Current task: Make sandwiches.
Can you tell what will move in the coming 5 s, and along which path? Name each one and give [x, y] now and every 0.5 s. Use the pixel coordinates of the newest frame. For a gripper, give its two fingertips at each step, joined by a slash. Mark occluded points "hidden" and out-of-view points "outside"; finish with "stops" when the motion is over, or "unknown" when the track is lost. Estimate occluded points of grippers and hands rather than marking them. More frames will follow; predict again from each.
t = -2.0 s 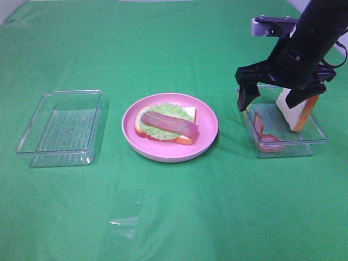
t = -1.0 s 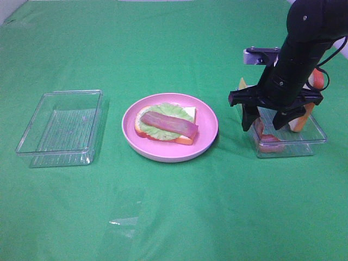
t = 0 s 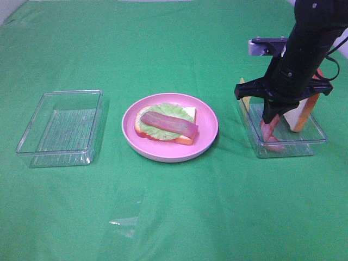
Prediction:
bacon strip: [270, 132] [286, 99] [267, 91] [221, 94] [173, 93] [141, 88] [150, 99] [162, 105] [167, 112] [172, 118] [172, 118]
black robot gripper: [266, 123]/[270, 121] [291, 86]/[294, 85] [271, 78]/[275, 77] [223, 81]/[226, 80] [171, 80]/[174, 79] [138, 77]/[142, 75] [152, 88]/[156, 87] [170, 95]/[177, 93] [163, 99]/[189, 96] [173, 86]/[216, 79] [210, 66]/[257, 53]

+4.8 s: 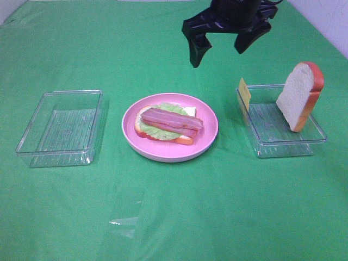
yellow cheese slice: [244, 99] [244, 99] [244, 99] [244, 99] [244, 99] [244, 98] [246, 95] [247, 91] [239, 83] [225, 76] [212, 69]
black robot gripper: [195, 67]/[240, 53] [233, 64]/[282, 53] [234, 70]/[281, 60] [227, 92]/[269, 82] [225, 102]/[263, 94] [233, 100]/[256, 96] [240, 95]/[253, 92] [246, 89]/[251, 87] [240, 80]/[243, 79] [226, 72]/[230, 70] [213, 64]/[217, 61]

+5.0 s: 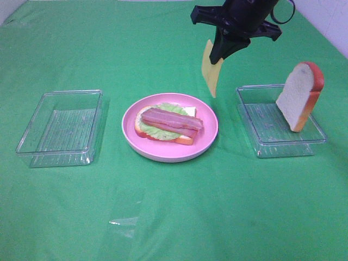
yellow cheese slice: [212, 69] [155, 93] [142, 98] [147, 99] [151, 111] [166, 113] [168, 115] stops
black robot gripper: [213, 64]/[217, 61] [156, 89]/[161, 87] [141, 98]/[145, 95] [147, 98]/[151, 96] [160, 111]/[163, 108] [178, 109]/[182, 106] [167, 98]/[192, 88] [163, 81]/[205, 66] [223, 40]/[268, 30] [284, 18]/[331, 12] [294, 35]/[340, 32]

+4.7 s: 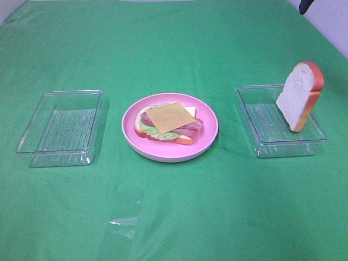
white bread slice: [300, 96] [300, 96] [300, 96] [297, 96] [296, 82] [291, 52] [258, 44] [194, 67] [165, 90] [159, 102] [172, 107]
black robot gripper: [302, 14]/[347, 8] [288, 53]/[334, 53] [277, 87]/[320, 91] [287, 89]/[312, 88] [294, 76]/[309, 71] [290, 46]/[306, 42] [259, 37]/[274, 34] [194, 60]/[209, 56] [164, 83]/[180, 79] [159, 94]/[175, 91] [171, 103]/[204, 103]

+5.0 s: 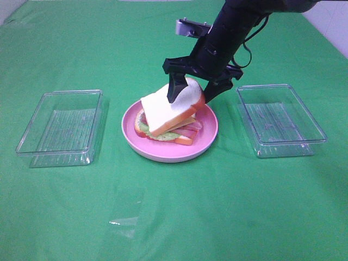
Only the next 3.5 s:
white bread slice: [172, 107] [176, 112] stops
black robot gripper: [171, 103]/[204, 103] [206, 62]/[245, 53] [242, 70]/[283, 60] [331, 193]/[347, 188] outside outside outside outside

